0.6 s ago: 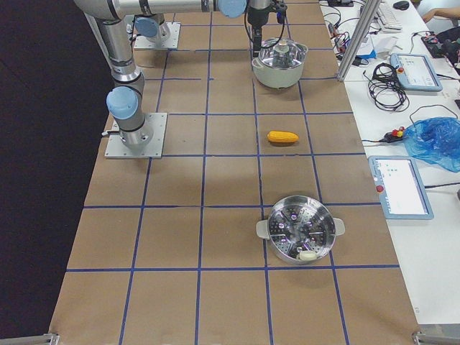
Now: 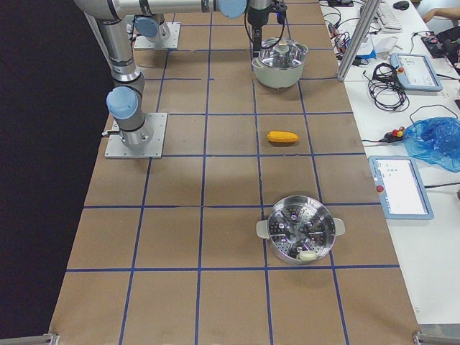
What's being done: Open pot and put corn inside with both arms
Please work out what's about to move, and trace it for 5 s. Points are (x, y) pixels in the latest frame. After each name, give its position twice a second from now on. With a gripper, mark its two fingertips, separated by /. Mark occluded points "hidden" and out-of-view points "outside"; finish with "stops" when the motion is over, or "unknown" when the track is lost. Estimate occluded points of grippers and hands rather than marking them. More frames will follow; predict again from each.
yellow corn cob: (282, 137) (282, 137) (282, 137) (282, 137) (282, 137) (282, 137) (285, 129) (279, 107) (271, 81) (272, 69) (285, 58)
glass pot lid: (281, 52) hidden hidden hidden hidden (281, 52) (281, 52) (281, 52) (281, 52) (283, 44) (285, 35)
robot's left gripper: outside outside outside (278, 2)/(279, 12) (287, 34)/(289, 44) (283, 38)/(285, 49) (282, 38)/(283, 49) (280, 42)/(281, 52) (281, 43)/(282, 50) (282, 35)/(283, 41) (283, 4)/(284, 9)
robot's right gripper: (255, 42)/(256, 57) (259, 45)/(259, 60) (284, 48)/(286, 63) (296, 99)/(298, 115) (287, 126)/(288, 141) (282, 133)/(283, 144) (285, 131)/(285, 137) (279, 104)/(280, 111) (267, 75)/(267, 81) (271, 71)/(272, 77) (290, 55)/(291, 61)

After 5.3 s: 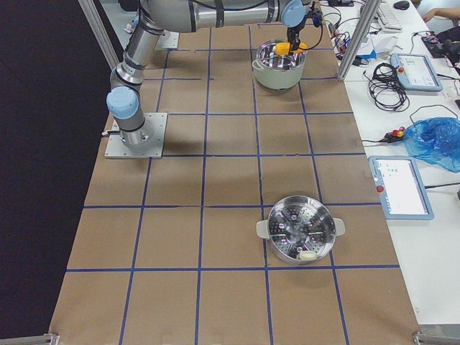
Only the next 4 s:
yellow corn cob: (290, 48) (285, 55) (280, 62) stops
robot's left gripper: outside/(288, 1) (283, 12)/(284, 16) (278, 22)/(280, 27) (276, 19)/(278, 27) outside/(271, 2) outside stops
robot's right gripper: (286, 47)/(287, 52) (278, 52)/(279, 57) (275, 51)/(279, 61) (276, 40)/(279, 52) (259, 39)/(259, 51) (255, 43)/(254, 56) (258, 37)/(259, 51) stops

